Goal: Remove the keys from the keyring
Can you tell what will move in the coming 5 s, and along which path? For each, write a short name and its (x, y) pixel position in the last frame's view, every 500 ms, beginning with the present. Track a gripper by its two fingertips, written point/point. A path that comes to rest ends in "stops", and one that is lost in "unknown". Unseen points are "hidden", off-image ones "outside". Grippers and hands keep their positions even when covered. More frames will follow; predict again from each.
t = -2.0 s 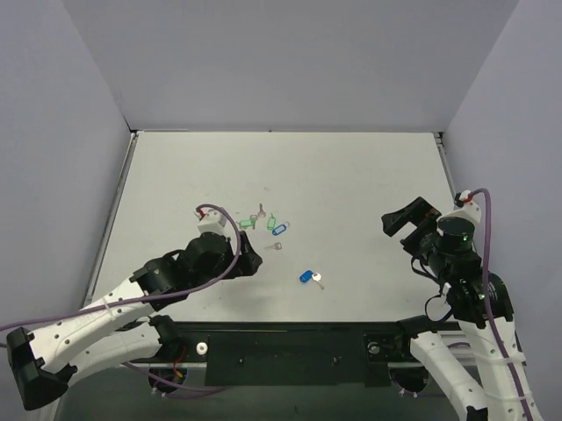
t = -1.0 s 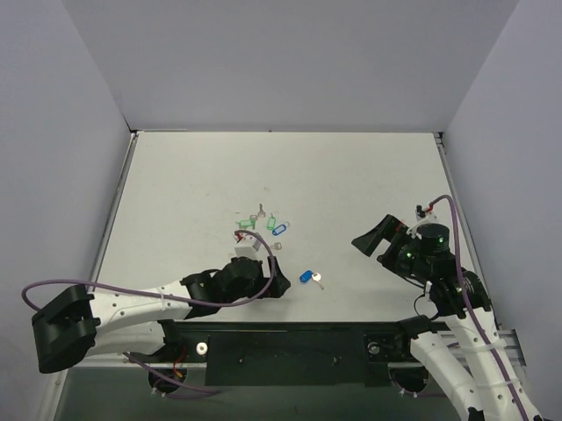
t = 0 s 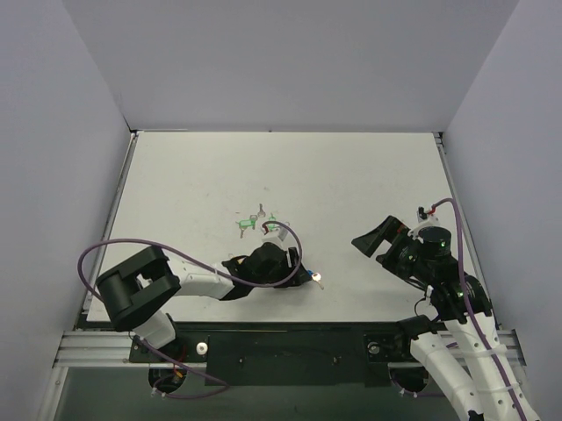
blue key tag with ring: (306, 276) hidden (313, 275) (308, 271) (299, 256) (289, 242) (281, 229) (275, 224) (266, 219) (257, 217) (255, 216)
silver key: (318, 280) (318, 280) (324, 275) (319, 270) (308, 257) (297, 241) (289, 224) hidden hidden (263, 225) (260, 227)
robot's left gripper: (294, 277)/(310, 276) (303, 275)/(313, 274) (312, 275)/(312, 275) (307, 272)/(307, 272) (296, 256)/(296, 256) (283, 242)/(283, 242) (277, 231)/(277, 231) (271, 224)/(271, 224) (263, 221)/(263, 221) (254, 220)/(254, 220) (252, 219)/(252, 219)
robot's right gripper: (353, 241)/(377, 257) (353, 241)/(377, 257) (353, 241)/(377, 257) (350, 236)/(369, 248) (334, 216)/(343, 222) (299, 206)/(303, 206) (280, 204)/(276, 203) (268, 213)/(259, 212) (265, 215)/(258, 214) (263, 216)/(259, 215) (260, 218)/(257, 217)

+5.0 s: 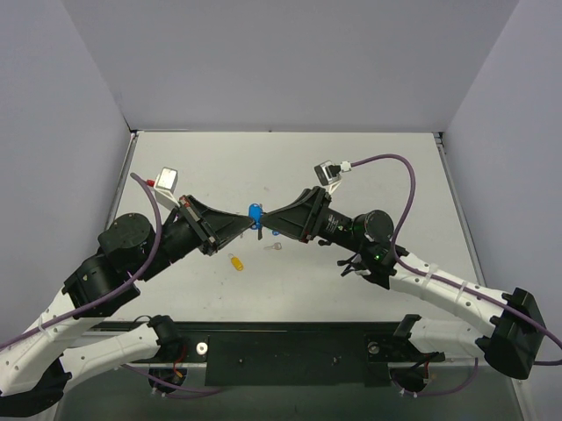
blue key tag with ring: (255, 216) (251, 217) (249, 217) (245, 229) (259, 255) (265, 288) (262, 293) (258, 295) (263, 292) (260, 294) (257, 291)
silver key: (260, 227) (261, 226) (258, 227) (255, 239) (262, 269) (275, 295) (276, 297) (275, 297) (275, 297) stops
robot's left gripper: (252, 219)/(252, 219) (249, 219)/(249, 219) (247, 220)/(247, 220) (235, 231)/(236, 230) (199, 236)/(213, 234) (230, 257)/(239, 271) (249, 270)/(249, 292) (253, 269)/(253, 286) (261, 275)/(260, 286) (260, 280)/(260, 287) (260, 282)/(260, 286)
robot's right gripper: (259, 218)/(257, 217) (259, 218)/(257, 217) (256, 218)/(256, 218) (251, 230)/(251, 230) (258, 262)/(259, 261) (269, 290)/(269, 289) (269, 292)/(269, 290) (269, 292)/(269, 290) (268, 292)/(268, 291) (267, 291)/(267, 289) (264, 290)/(265, 288)

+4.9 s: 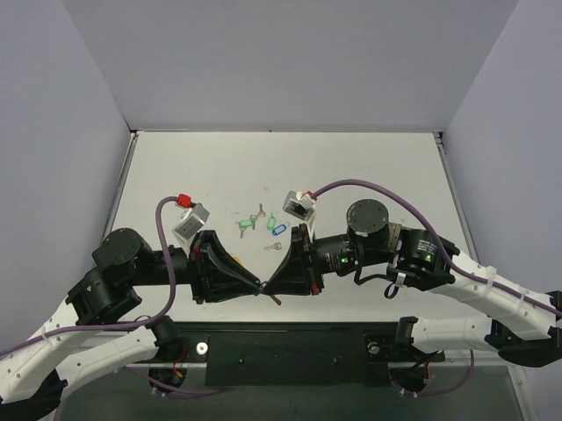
blue key tag with ring: (257, 290) (258, 296) (258, 285) (262, 277) (261, 275) (253, 279) (259, 268) stops
silver key: (271, 295) (271, 296) (270, 282) (273, 272) (271, 268) (270, 267) stops
robot's left gripper: (260, 281)/(260, 287) (260, 285)/(260, 285) (257, 273)/(257, 273) (259, 263)/(259, 263) (258, 261)/(258, 261) (256, 259)/(256, 263) (241, 255)/(241, 272) (250, 253)/(250, 266) (253, 251)/(253, 261) (257, 253)/(257, 257) (257, 255)/(257, 255)
robot's right gripper: (264, 290)/(265, 288) (264, 289)/(264, 288) (264, 276)/(266, 270) (263, 268)/(265, 264) (258, 265)/(259, 262) (257, 264)/(258, 263) (264, 260)/(264, 259) stops

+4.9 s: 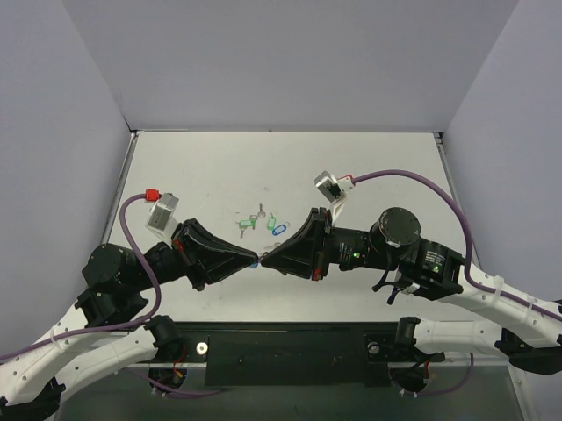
blue key tag with ring: (255, 262) (266, 277) (260, 281) (255, 270) (257, 268) (259, 266) (266, 274) (269, 287) (261, 292) (263, 290) (263, 282)
silver key: (274, 264) (277, 272) (276, 279) (271, 273) (272, 267) (274, 267) (277, 275) (277, 284) (277, 289) (279, 289) (276, 282)
robot's left gripper: (257, 255)/(257, 255) (262, 263)/(262, 263) (261, 268)/(261, 271) (243, 249)/(240, 268) (255, 244)/(253, 253) (259, 252)/(259, 252) (261, 264)/(261, 264) (261, 275)/(261, 275) (264, 287)/(264, 287) (258, 273)/(258, 290) (257, 254)/(254, 268)
robot's right gripper: (262, 260)/(262, 259) (266, 268)/(266, 267) (265, 277)/(265, 275) (258, 269)/(259, 268) (259, 262)/(260, 260) (262, 261)/(263, 260) (265, 269)/(265, 268) (265, 280)/(265, 278) (268, 290)/(268, 289) (270, 288)/(271, 286) (268, 278)/(268, 276)

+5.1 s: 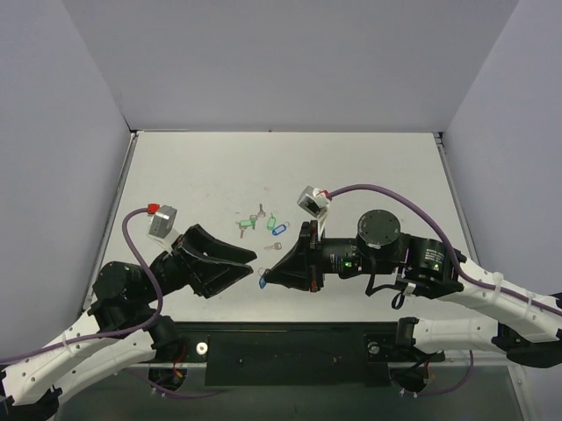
blue key tag with ring: (263, 280) (258, 278) (259, 277) (258, 278) (259, 292) (259, 297) (259, 295) (253, 279) (245, 263) (245, 266) (247, 270)
silver key: (276, 280) (274, 278) (274, 277) (274, 278) (273, 288) (273, 295) (274, 290) (270, 278) (260, 271) stops
robot's left gripper: (255, 253)/(252, 266) (257, 256)/(254, 264) (260, 261)/(259, 263) (260, 265)/(260, 265) (260, 278)/(260, 278) (260, 287)/(260, 287) (258, 279)/(258, 299) (236, 257)/(233, 275) (245, 250)/(244, 258) (244, 254)/(244, 254) (244, 256)/(244, 256)
robot's right gripper: (265, 276)/(266, 275) (262, 276)/(263, 274) (261, 274)/(262, 272) (261, 275)/(262, 274) (262, 285)/(262, 284) (262, 293)/(262, 291) (260, 291)/(261, 289) (255, 272)/(256, 270) (246, 267)/(246, 265) stops

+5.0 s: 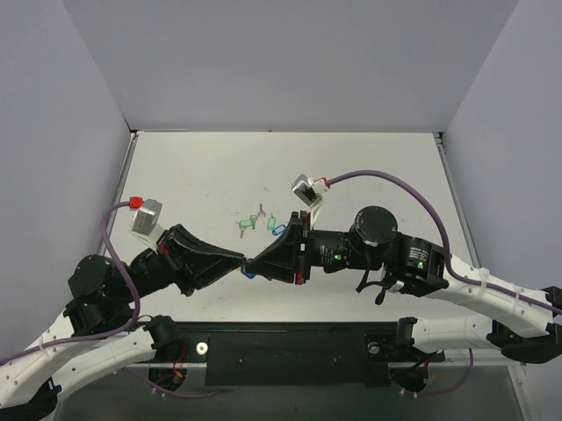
blue key tag with ring: (248, 270) (253, 283) (258, 291) (257, 288) (256, 281) (254, 276) (252, 273) (251, 266) (250, 263) (253, 261) (255, 261)
silver key: (260, 271) (266, 283) (271, 290) (273, 289) (271, 284) (268, 279) (267, 276) (265, 269) stops
robot's left gripper: (245, 256)/(245, 256) (253, 270)/(253, 270) (259, 280)/(259, 280) (258, 262)/(261, 281) (243, 240)/(242, 255) (240, 239)/(236, 250) (245, 243)/(241, 251) (254, 250)/(251, 256) (252, 249)/(249, 257) (251, 252)/(251, 252) (256, 256)/(256, 256)
robot's right gripper: (246, 267)/(247, 265) (253, 279)/(254, 278) (259, 289)/(259, 287) (259, 287)/(259, 285) (258, 282)/(259, 280) (257, 274)/(257, 273) (255, 268)/(256, 266) (253, 264)/(253, 262) (252, 264)/(253, 262) (253, 264)/(254, 262) (258, 266)/(259, 265)

